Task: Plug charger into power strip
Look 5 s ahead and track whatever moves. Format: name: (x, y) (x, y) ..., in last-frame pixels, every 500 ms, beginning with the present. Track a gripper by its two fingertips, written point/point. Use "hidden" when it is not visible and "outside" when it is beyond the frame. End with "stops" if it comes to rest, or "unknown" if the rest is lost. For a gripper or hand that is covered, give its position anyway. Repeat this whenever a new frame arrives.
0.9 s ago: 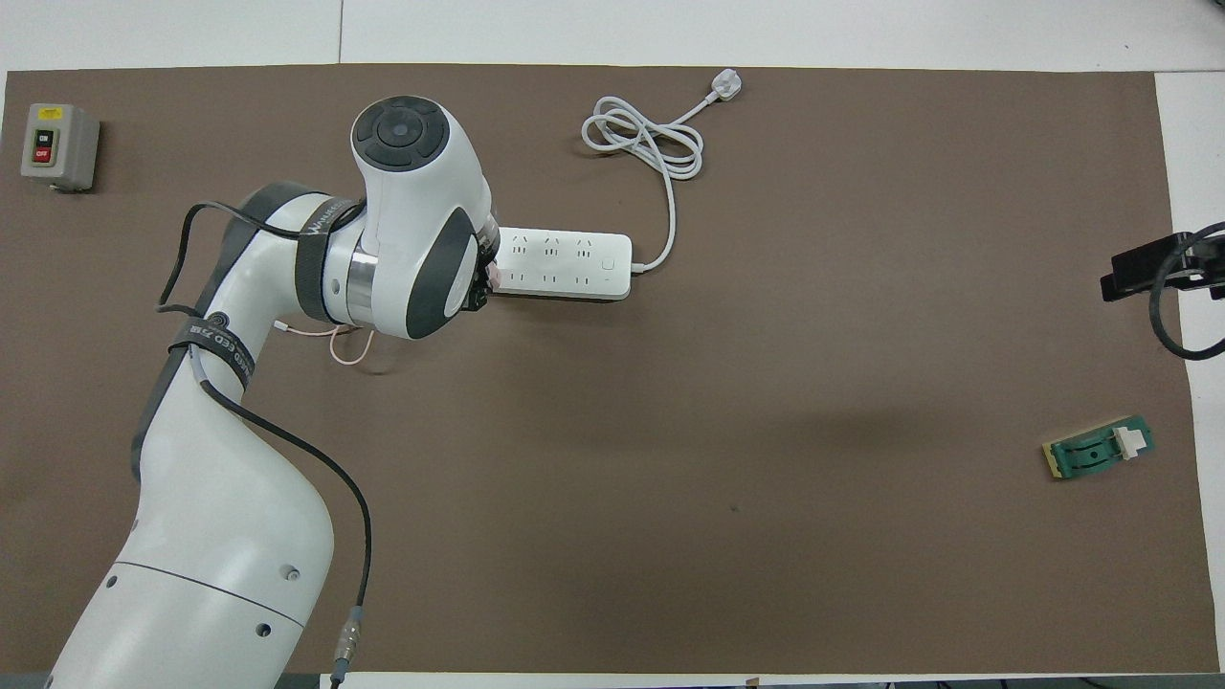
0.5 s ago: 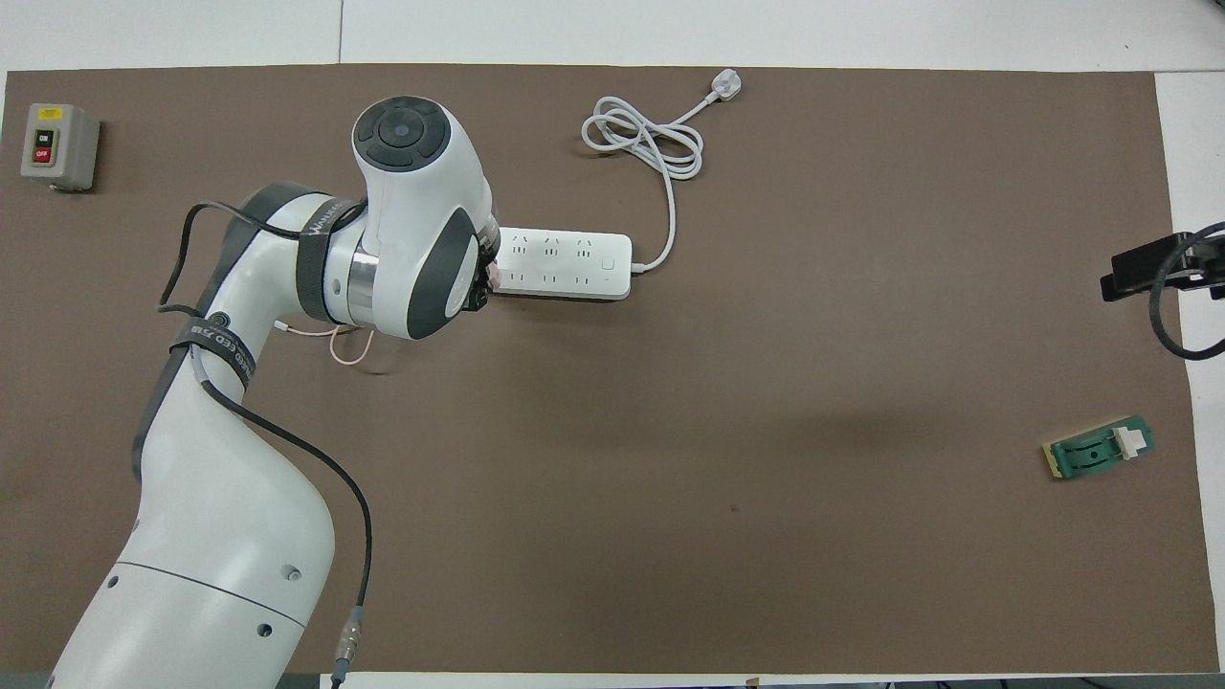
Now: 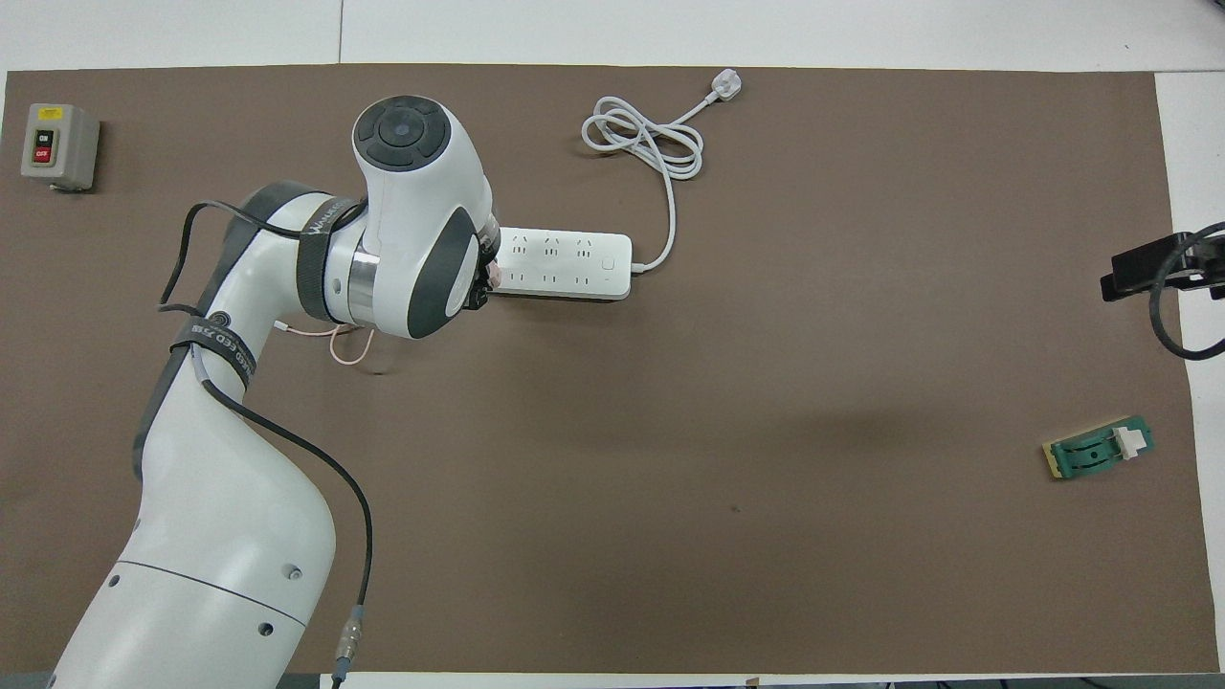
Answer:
robot's left gripper: (487, 261)/(484, 283) (487, 255)/(485, 277) (487, 254)/(485, 277) (487, 255)/(484, 278) (486, 257)/(483, 279) (485, 258)/(482, 280) (486, 261)/(483, 283) (486, 261)/(483, 283) (434, 234)/(418, 296) (319, 196)/(272, 281) (156, 242)/(57, 295)

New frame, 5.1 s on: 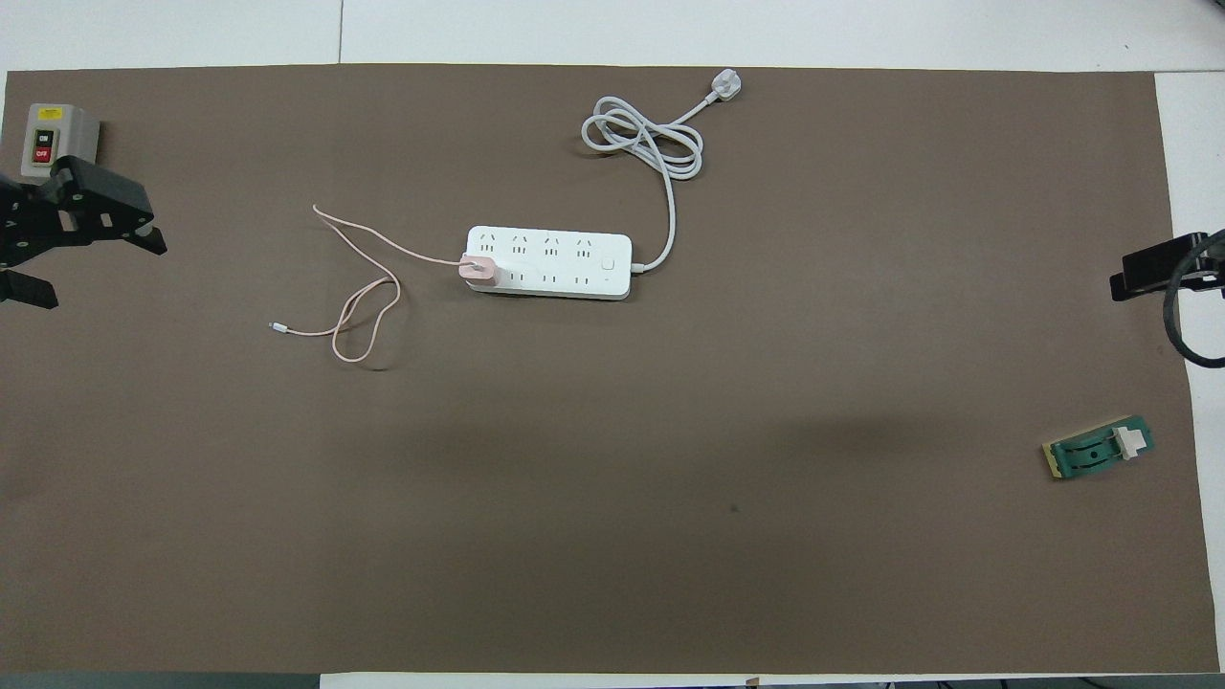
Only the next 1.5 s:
robot's left gripper: (135, 252)/(28, 293) (99, 273)/outside outside outside

